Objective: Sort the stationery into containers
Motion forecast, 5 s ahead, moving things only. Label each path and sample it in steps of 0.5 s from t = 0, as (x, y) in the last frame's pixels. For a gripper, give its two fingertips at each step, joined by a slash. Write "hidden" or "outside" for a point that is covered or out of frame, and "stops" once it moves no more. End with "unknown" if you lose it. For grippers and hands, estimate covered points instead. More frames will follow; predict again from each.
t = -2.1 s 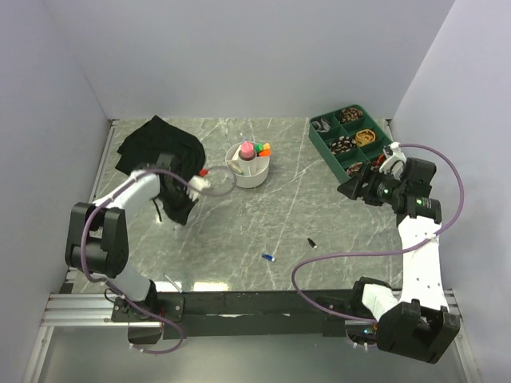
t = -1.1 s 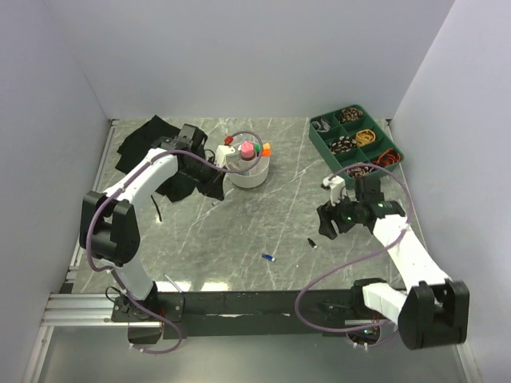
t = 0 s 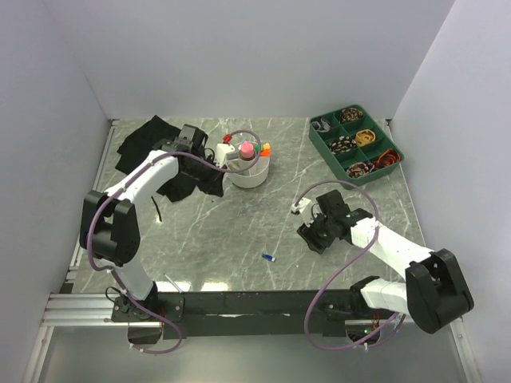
white marker with black tip: (220, 195) (219, 198) (219, 201) (224, 205) (236, 211) (243, 215) stops
black marker cap: hidden hidden hidden hidden (293, 208) (278, 200) (267, 200) (263, 204) stops
robot's left gripper: (223, 195)/(223, 195) (222, 197)/(222, 197) (222, 201)/(222, 201) (222, 208)/(222, 208) (237, 213)/(237, 213) (244, 217)/(244, 217) stops
robot's right gripper: (310, 248)/(317, 238) (311, 249)/(316, 242) (310, 246)/(313, 241) (312, 237)/(312, 237) (298, 209)/(298, 208) (278, 196)/(278, 195) (268, 198)/(268, 197) (264, 199)/(264, 198) (263, 204)/(262, 203) stops

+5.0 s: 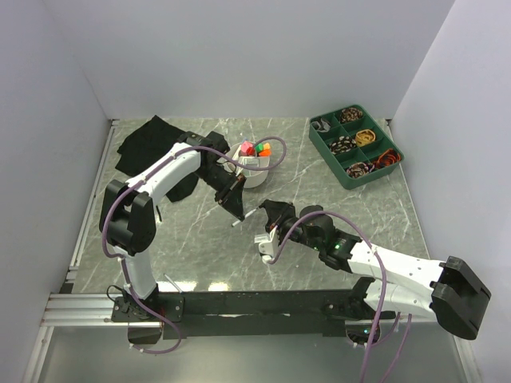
white marker with black tip: (244, 216) (244, 216) (244, 216) (246, 215) (247, 210) (248, 208) (248, 207) (246, 202) (241, 192) (241, 176) (247, 158)
black marker cap: (262, 206) (260, 204) (261, 204) (261, 204) (260, 202) (260, 201) (260, 200) (258, 195) (254, 184) (252, 165) (256, 145)
robot's left gripper: (244, 219)/(244, 219) (244, 219)/(244, 219) (244, 219)/(244, 219) (246, 217)/(246, 217) (247, 214)/(247, 214) (248, 210)/(248, 210) (249, 208)/(249, 208) (246, 210)/(246, 210) (237, 195)/(237, 195) (237, 180)/(237, 180) (246, 161)/(246, 161)
robot's right gripper: (264, 204)/(264, 203) (263, 202)/(262, 201) (264, 203)/(263, 202) (263, 203)/(263, 201) (264, 201)/(264, 200) (262, 200)/(261, 198) (263, 200)/(262, 198) (261, 202)/(259, 197) (282, 200)/(282, 187) (280, 156)/(289, 151) (270, 147)/(273, 146)

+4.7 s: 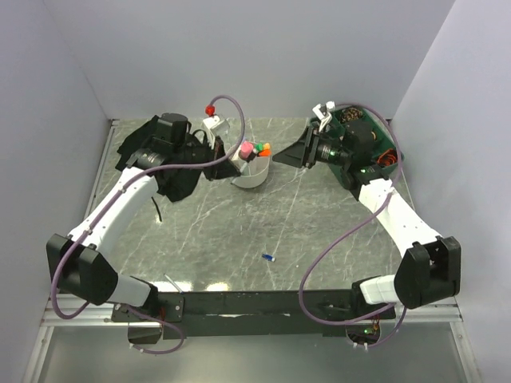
white marker with black tip: (242, 169) (249, 155) (250, 153) (251, 149) (252, 144) (252, 143) (253, 145) (256, 153) (258, 158) stops
black marker cap: (252, 156) (257, 141) (258, 138) (259, 133) (258, 129) (257, 126) (257, 129) (258, 140) (260, 147) (259, 152) (257, 153)
robot's left gripper: (240, 172)/(240, 172) (248, 160)/(248, 160) (250, 156)/(250, 156) (251, 153)/(251, 153) (251, 149)/(251, 149) (250, 147)/(250, 147) (247, 144)/(251, 147) (200, 137)/(212, 141) (196, 145)/(207, 149) stops
robot's right gripper: (273, 156)/(278, 156) (264, 145)/(268, 143) (260, 139)/(267, 137) (251, 144)/(254, 141) (250, 142)/(253, 141) (248, 139)/(251, 138) (248, 136)/(248, 136) (255, 154)/(255, 154) (260, 155)/(260, 155) (256, 155)/(261, 153) (257, 159)/(266, 155)

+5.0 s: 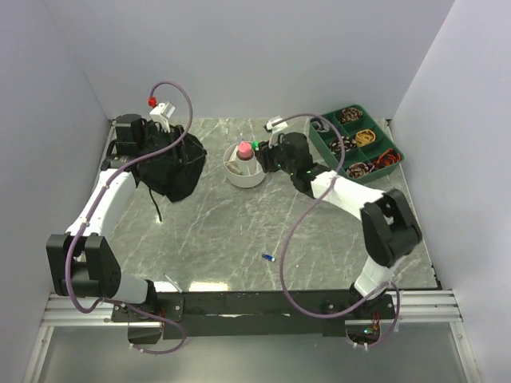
white marker with blue tip: (172, 282) (172, 282) (172, 282) (172, 282) (172, 282) (172, 282) (172, 282) (187, 268) (206, 249) (214, 238) (206, 240)
robot's left gripper: (195, 149)/(206, 151) (176, 189)/(188, 198) (151, 209)/(170, 212) (77, 200)/(95, 185) (71, 202)/(92, 186) (69, 204)/(91, 187) (73, 203)/(94, 187) (82, 201)/(103, 188) (111, 196)/(132, 188) (147, 199)/(168, 194) (188, 231)/(204, 226)
robot's right gripper: (258, 158)/(267, 153) (277, 170)/(288, 164) (252, 204)/(260, 194) (196, 241)/(204, 229) (172, 273)/(181, 264) (170, 284)/(178, 275) (172, 279)/(175, 275) (190, 267)/(190, 267) (218, 232)/(218, 232) (213, 236)/(223, 235) (273, 173)/(285, 174)

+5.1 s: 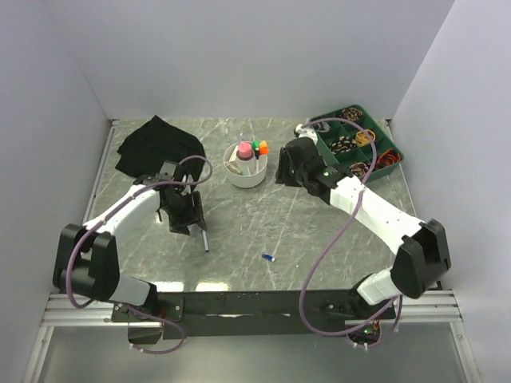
white marker with blue tip: (204, 240) (200, 241) (199, 241) (198, 242) (200, 241) (234, 199) (250, 181) (258, 174) (256, 168) (254, 162) (258, 165)
robot's left gripper: (190, 233)/(205, 228) (198, 237)/(210, 235) (193, 238)/(203, 237) (197, 243)/(202, 243) (203, 243)/(203, 243) (238, 192)/(238, 192) (255, 182)/(255, 182) (259, 178)/(259, 178) (248, 163)/(248, 163) (254, 166)/(254, 166) (259, 169)/(259, 169)
robot's right gripper: (277, 175)/(289, 176) (289, 182)/(302, 183) (298, 177)/(310, 179) (298, 176)/(310, 179) (297, 183)/(312, 184) (285, 171)/(290, 174) (267, 167)/(272, 162) (262, 167)/(266, 163) (260, 172)/(264, 166) (257, 166)/(261, 160) (252, 160)/(255, 155)

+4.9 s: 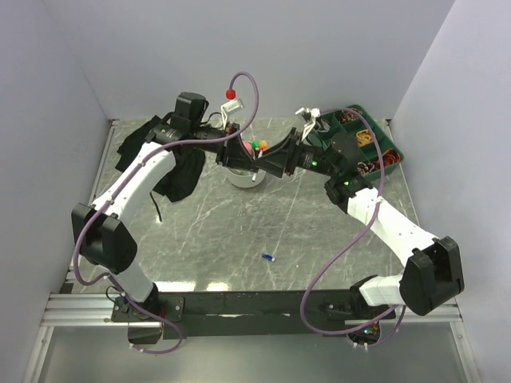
white marker with blue tip: (258, 165) (256, 164) (256, 163) (248, 164) (226, 166) (204, 168) (198, 169) (197, 169) (200, 174) (225, 185) (247, 190)
blue marker cap: (268, 257) (268, 257) (268, 257) (268, 257) (268, 257) (268, 257) hidden hidden hidden hidden (274, 182)
robot's left gripper: (258, 169)/(258, 169) (259, 167)/(259, 168) (260, 168)/(260, 168) (247, 166)/(247, 166) (220, 178)/(220, 178) (205, 172)/(205, 172) (200, 174)/(201, 174) (200, 174)/(200, 174) (200, 176)/(200, 176) (232, 196)/(232, 196) (252, 197)/(252, 197)
robot's right gripper: (252, 161)/(255, 156) (254, 154)/(254, 154) (255, 152)/(255, 152) (277, 174)/(286, 165) (270, 251)/(275, 237) (268, 256)/(272, 245) (265, 262)/(268, 251) (268, 263)/(270, 253) (269, 258)/(269, 256) (285, 193)/(285, 190) (277, 177)/(277, 174)

